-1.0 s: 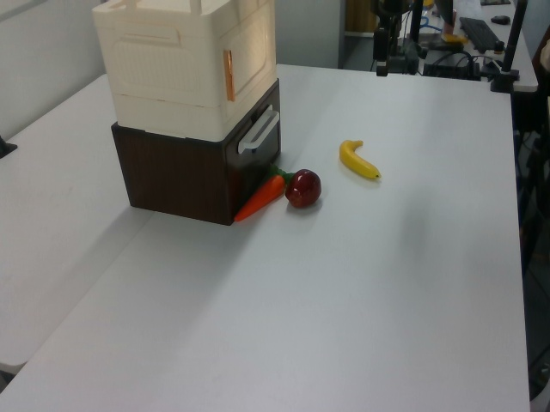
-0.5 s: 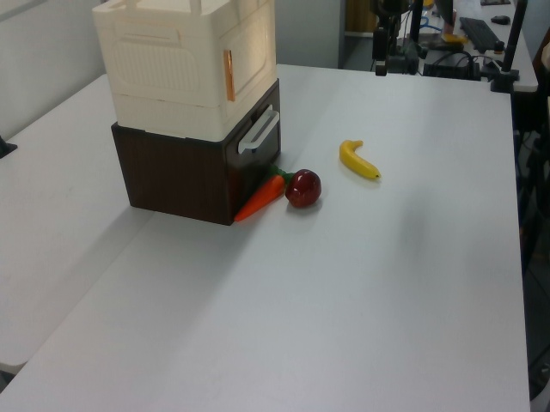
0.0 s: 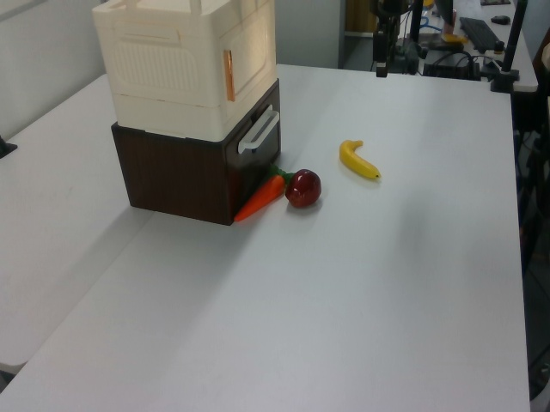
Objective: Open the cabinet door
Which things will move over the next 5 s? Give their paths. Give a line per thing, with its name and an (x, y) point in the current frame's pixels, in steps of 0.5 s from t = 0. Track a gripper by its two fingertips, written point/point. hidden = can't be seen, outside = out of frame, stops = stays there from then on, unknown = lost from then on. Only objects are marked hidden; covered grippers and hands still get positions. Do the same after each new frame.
cream cabinet door with copper handle: (246, 55) (246, 55) (246, 55) (246, 55) (246, 55) (245, 55) (247, 56) (255, 57) (263, 57) (268, 57) (281, 55)
gripper: (390, 59)/(382, 77) (384, 77)/(383, 79) (351, 58)/(339, 75) (290, 48)/(275, 65) (253, 58)/(237, 76) (233, 71)/(225, 81) (231, 71)/(228, 74) (253, 71)/(249, 76) (289, 48)/(270, 62) (265, 16)/(245, 25) (253, 37)/(233, 48)

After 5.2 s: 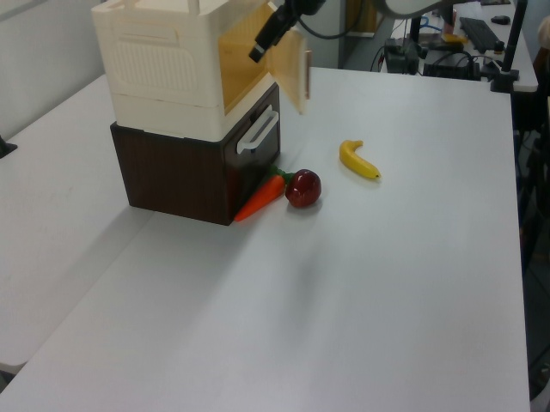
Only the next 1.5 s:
cream cabinet door with copper handle: (286, 55) (315, 46) (325, 37) (326, 33)
gripper: (266, 43)/(248, 57) (311, 54)/(298, 75) (357, 78)/(344, 97) (382, 79)/(369, 98)

